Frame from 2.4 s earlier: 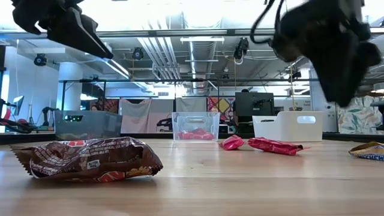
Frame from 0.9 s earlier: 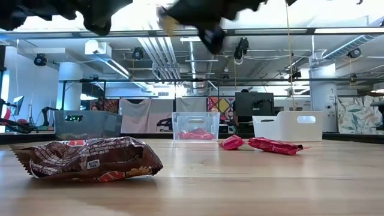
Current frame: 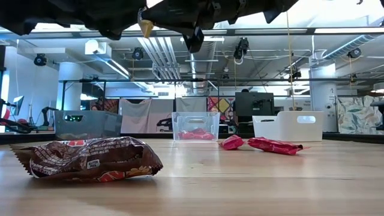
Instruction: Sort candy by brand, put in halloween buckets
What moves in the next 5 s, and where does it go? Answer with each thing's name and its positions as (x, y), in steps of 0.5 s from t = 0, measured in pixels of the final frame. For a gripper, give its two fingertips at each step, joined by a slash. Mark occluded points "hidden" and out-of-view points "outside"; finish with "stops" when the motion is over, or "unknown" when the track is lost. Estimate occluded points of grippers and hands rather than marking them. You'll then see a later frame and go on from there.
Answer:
yellow candy packet: (145, 24) (146, 25) (147, 25) (134, 62) (108, 91) (99, 94) hidden hidden hidden hidden hidden
robot's left gripper: (151, 12)/(145, 3) (147, 12)/(146, 10) (148, 11)/(148, 11) (136, 51)/(136, 51) (107, 98)/(107, 98) (98, 92)/(98, 92) (89, 96)/(89, 97) (100, 88)/(107, 89) (131, 39)/(132, 34) (129, 40)/(131, 36) (128, 45)/(130, 41)
robot's right gripper: (143, 16)/(143, 16) (143, 17)/(143, 18) (143, 13)/(145, 20) (170, 34)/(176, 42) (174, 40)/(181, 48) (176, 48)/(184, 55) (178, 51)/(186, 58) (188, 64)/(196, 72) (224, 105)/(237, 110) (226, 130)/(237, 133) (221, 146)/(233, 147)

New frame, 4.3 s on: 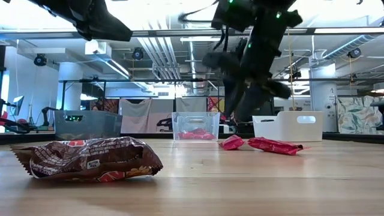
pink candy packet: (232, 143) (229, 142) (220, 133) (193, 102) (193, 116) (193, 130) (193, 134) stops
yellow candy packet: hidden hidden hidden hidden hidden hidden hidden hidden hidden (382, 137) (279, 64)
robot's left gripper: (129, 39)/(131, 35) (129, 42)/(130, 39) (127, 48)/(129, 45) (128, 46)/(130, 43) (128, 46)/(130, 42) (128, 47)/(130, 42) (128, 46)/(128, 40) (128, 46)/(128, 40) (128, 46)/(128, 41) (129, 46)/(128, 40) (140, 28)/(134, 18)
robot's right gripper: (226, 117)/(237, 120) (222, 144)/(235, 146) (218, 139)/(221, 139) (185, 92)/(186, 93) (199, 106)/(202, 107) (202, 85)/(212, 88) (295, 62)/(296, 68) outside outside outside (251, 63)/(251, 63)

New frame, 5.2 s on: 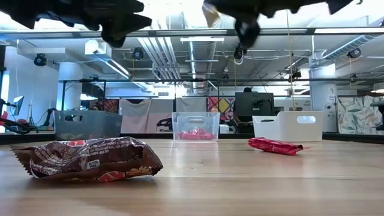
yellow candy packet: (211, 14) (182, 11) (159, 7) (137, 43) (104, 81) (83, 110) hidden hidden hidden hidden hidden
brown candy bar: (89, 160) (89, 160) (89, 160) (89, 160) (89, 160) (89, 160) (89, 160) (89, 160) (89, 160) (89, 158) (93, 149)
robot's left gripper: (150, 21)/(143, 9) (166, 17)/(159, 2) (163, 6)/outside (162, 22)/(162, 22) (107, 84)/(107, 84) (82, 106)/(85, 107) (87, 101)/(94, 104) (110, 59)/(107, 55) (103, 29)/(100, 22) (107, 37)/(105, 31) (108, 35)/(106, 28)
robot's right gripper: (205, 5)/(205, 5) outside outside (161, 0)/(162, 8) (197, 41)/(205, 46) (192, 62)/(200, 66) (191, 61)/(199, 67) (181, 59)/(186, 69) (145, 76)/(152, 92) (103, 126)/(123, 137) (122, 180)/(137, 175)

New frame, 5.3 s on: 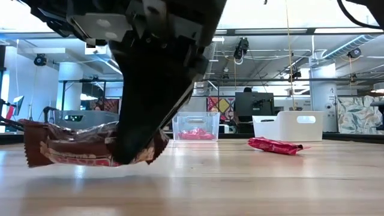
brown candy bar: (95, 144) (170, 121) (245, 98) hidden hidden hidden hidden hidden hidden hidden hidden
pink candy packet: (275, 146) (275, 146) (275, 146) (275, 146) (275, 146) (275, 146) (278, 146) (278, 145) (241, 116) (194, 86) (197, 121)
robot's left gripper: (108, 36)/(106, 29) (46, 28)/outside (8, 56)/outside (8, 65)/outside (10, 71)/outside (41, 66)/(23, 60) (40, 66)/(23, 60) (41, 67)/(24, 62) (45, 67)/(29, 63) (19, 73)/outside (2, 80)/outside
robot's right gripper: (124, 161)/(128, 160) (225, 80)/(224, 78) (270, 73)/(272, 72) (277, 103)/(285, 101) (255, 95)/(266, 96) (252, 99)/(265, 105) (264, 143)/(278, 141) (263, 154)/(274, 151) (249, 130)/(251, 131) (185, 72)/(186, 72) (190, 87)/(198, 91)

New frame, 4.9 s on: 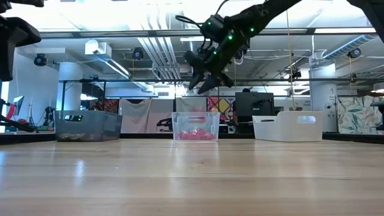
pink candy packet: (197, 120) (197, 124) (196, 129) stops
brown candy bar: hidden hidden hidden hidden hidden (47, 58) (74, 43) (111, 24) (115, 19) (127, 18) (222, 47)
robot's left gripper: (4, 79)/outside outside outside outside outside (9, 97)/(3, 98) (88, 27)/(86, 26) (115, 18)/(115, 18) (118, 6)/(118, 4) (120, 6)/(119, 4) (119, 8)/(121, 5)
robot's right gripper: (191, 88)/(198, 91) (182, 79)/(192, 86) (171, 68)/(181, 77) (171, 68)/(182, 77) (171, 68)/(182, 78) (163, 63)/(173, 74) outside outside/(121, 5) outside/(126, 10) outside (220, 43)/(222, 42)

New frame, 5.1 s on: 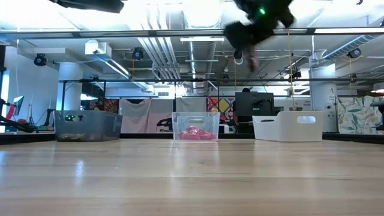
brown candy bar: (252, 57) (273, 89) hidden hidden hidden hidden hidden hidden hidden hidden hidden
robot's left gripper: (120, 10)/(122, 7) (124, 13)/(125, 11) outside outside outside (90, 32)/(77, 29) (94, 53)/(81, 52) stops
robot's right gripper: (242, 49)/(244, 48) (272, 84)/(274, 83) (263, 94)/(273, 92) (208, 47)/(212, 55) (275, 28)/(271, 39) outside/(308, 0) outside/(311, 4) (308, 5)/(305, 12) stops

